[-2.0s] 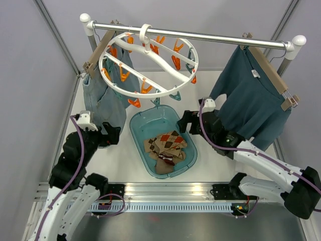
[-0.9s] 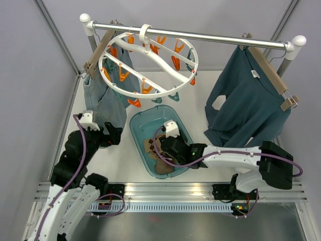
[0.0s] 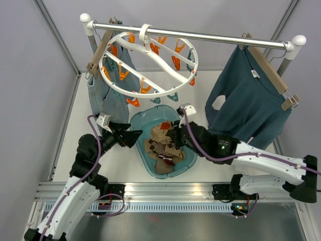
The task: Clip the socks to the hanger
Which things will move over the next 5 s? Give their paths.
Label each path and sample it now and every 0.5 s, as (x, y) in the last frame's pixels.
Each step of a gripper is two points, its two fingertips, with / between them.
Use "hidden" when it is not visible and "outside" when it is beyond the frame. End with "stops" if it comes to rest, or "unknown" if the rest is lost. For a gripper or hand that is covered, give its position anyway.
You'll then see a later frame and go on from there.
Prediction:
robot's left gripper: (131, 124)/(141, 130) (137, 120)/(146, 131) (141, 123)/(147, 135) (151, 127)/(155, 140) (158, 133)/(159, 134) (159, 126)/(159, 126) (157, 122)/(157, 122) (158, 122)/(158, 122) (160, 122)/(160, 122) stops
robot's right gripper: (170, 133)/(170, 133) (167, 138)/(167, 138) (167, 135)/(167, 135) (168, 135)/(168, 135) (168, 135)/(168, 135) (172, 131)/(180, 128) (169, 135)/(178, 128) (165, 135)/(174, 128) (162, 135)/(171, 128) (160, 133)/(164, 129) (163, 128)/(163, 128)

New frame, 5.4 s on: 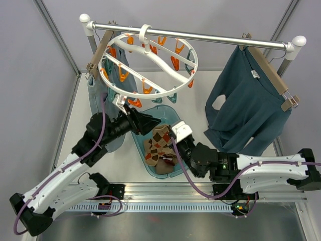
tan sock with red argyle pattern: (160, 144) (162, 141) (162, 140) (160, 141) (159, 140) (158, 140) (156, 141) (156, 142) (156, 141) (157, 140) (162, 135)
robot's left gripper: (153, 116)/(160, 120) (147, 116)/(154, 127) (155, 120)/(159, 132) (156, 120)/(160, 130) (157, 126)/(157, 126) (157, 127)/(157, 127) (157, 127)/(157, 127) (156, 128)/(156, 128) (157, 128)/(157, 128) (159, 126)/(159, 126) (163, 119)/(163, 119)
robot's right gripper: (168, 126)/(168, 126) (169, 124)/(169, 124) (168, 123)/(168, 123) (164, 123)/(164, 123) (160, 124)/(171, 117) (188, 97)/(201, 91) (173, 106)/(187, 94) (166, 104)/(182, 93) (165, 97)/(181, 86) (167, 91)/(177, 85) (168, 92)/(173, 89)

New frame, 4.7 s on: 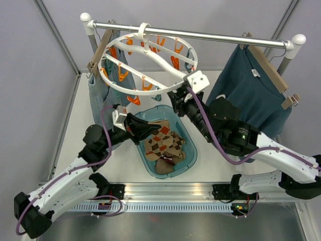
tan sock with red argyle pattern: (158, 140) (164, 133) (168, 128) (168, 128) (169, 129) (170, 131) (170, 133) (170, 133) (170, 132) (170, 131) (170, 129)
robot's left gripper: (160, 125)/(160, 125) (163, 115)/(163, 115) (166, 110)/(166, 110) (167, 110)/(167, 110) (167, 111)/(167, 111) (168, 113)/(168, 113) (172, 115)/(172, 115) (172, 113)/(172, 113) (172, 112)/(172, 112) (172, 109)/(172, 109) (171, 108)/(171, 108)
robot's right gripper: (168, 90)/(174, 86) (167, 92)/(172, 89) (166, 93)/(171, 91) (163, 94)/(168, 92) (162, 94)/(167, 92) (162, 95)/(167, 93) (163, 95)/(168, 93) (164, 94)/(169, 92) stops

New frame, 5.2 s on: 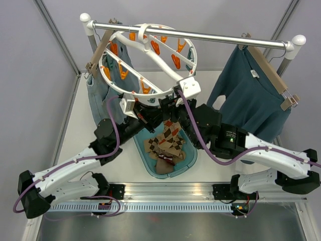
tan sock with red argyle pattern: (170, 129) (170, 125) (171, 123) (171, 122) (171, 122) (171, 122) (171, 122) (171, 122) (170, 122) (170, 122) (167, 122)
tan sock with brown diamond pattern: (166, 146) (166, 146) (166, 146) (166, 146) (166, 146) (167, 146) (168, 148) (170, 151) stops
robot's left gripper: (171, 108)/(171, 108) (159, 108)/(169, 121) (149, 125)/(157, 133) (149, 130)/(157, 136) (150, 131)/(157, 137) (152, 133)/(159, 139) (158, 138)/(164, 146) (159, 142)/(165, 151) (159, 142)/(165, 151) (159, 143)/(165, 152) (161, 146)/(166, 156)
robot's right gripper: (160, 99)/(175, 92) (177, 113)/(197, 105) (177, 144)/(190, 137) (172, 155)/(181, 147) (173, 154)/(178, 150) (176, 149)/(177, 148) (174, 147)/(175, 146) (171, 154)/(176, 150) (171, 154)/(175, 150) (175, 150)/(176, 149) (177, 147)/(177, 147)

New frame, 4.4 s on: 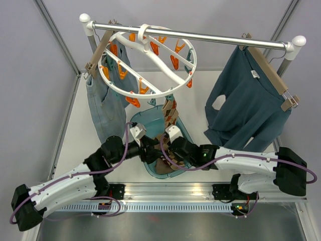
tan sock with brown diamond pattern: (170, 152) (170, 152) (171, 153) (170, 155) (169, 153) (169, 152) (170, 153) (174, 147) (180, 136) (172, 132) (163, 130)
robot's left gripper: (159, 143)/(165, 152) (161, 145)/(166, 155) (163, 147)/(166, 158) (167, 138)/(170, 151) (168, 133)/(171, 147) (171, 135)/(173, 149) (174, 140)/(174, 141) (173, 138)/(173, 138) (181, 126)/(181, 126) (176, 117)/(176, 117) (168, 113)/(168, 113)
robot's right gripper: (174, 150)/(176, 149) (176, 148)/(176, 148) (177, 144)/(177, 144) (177, 145)/(177, 145) (177, 139)/(177, 139) (174, 135)/(174, 135) (172, 135)/(172, 135) (182, 119)/(191, 112) (186, 97)/(202, 89) (184, 94)/(202, 84) (180, 89)/(198, 78)

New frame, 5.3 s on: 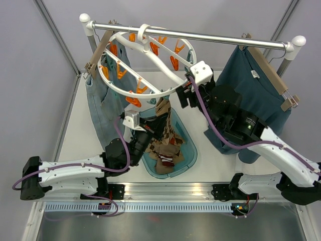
tan sock with red argyle pattern: (167, 122) (167, 120) (168, 121) (158, 119) (148, 119) (147, 118) (149, 117) (155, 118) (159, 127) stops
tan sock with brown diamond pattern: (160, 131) (160, 131) (164, 130) (156, 129) (153, 127) (153, 127) (154, 127) (159, 129) (174, 135) (169, 133) (169, 133)
robot's left gripper: (167, 113)/(167, 113) (166, 113)/(166, 113) (170, 112)/(170, 112) (156, 109)/(156, 109) (144, 106)/(144, 106) (144, 105)/(144, 105) (145, 106)/(145, 106) (153, 109)/(153, 109) (175, 117)/(175, 117) (173, 115)/(173, 115) (170, 114)/(170, 114)
robot's right gripper: (178, 87)/(195, 77) (182, 80)/(187, 77) (180, 84)/(182, 83) (185, 95)/(194, 89) (185, 101)/(201, 91) (176, 86)/(196, 76) (179, 80)/(192, 74) (183, 81)/(188, 78) (173, 94)/(178, 92) (171, 97)/(176, 95) (174, 97)/(178, 95)

